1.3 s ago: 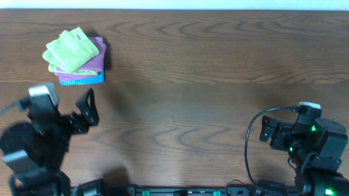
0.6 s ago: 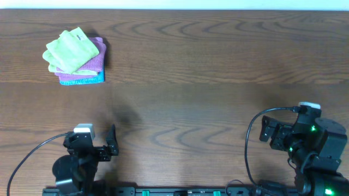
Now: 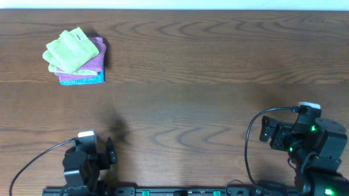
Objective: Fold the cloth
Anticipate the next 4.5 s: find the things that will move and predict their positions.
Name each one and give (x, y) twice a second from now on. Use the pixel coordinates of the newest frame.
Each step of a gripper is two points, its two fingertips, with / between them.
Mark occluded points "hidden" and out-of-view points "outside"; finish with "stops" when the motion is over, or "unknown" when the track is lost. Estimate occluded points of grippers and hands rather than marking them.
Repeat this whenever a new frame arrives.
robot's left gripper: (82, 144)/(109, 140) (88, 141)/(115, 139) stops
robot's right gripper: (264, 117)/(295, 123) (264, 117)/(295, 123) (264, 117)/(295, 123) (262, 121)/(293, 127) (256, 123)/(285, 128) (246, 133)/(275, 132) stops

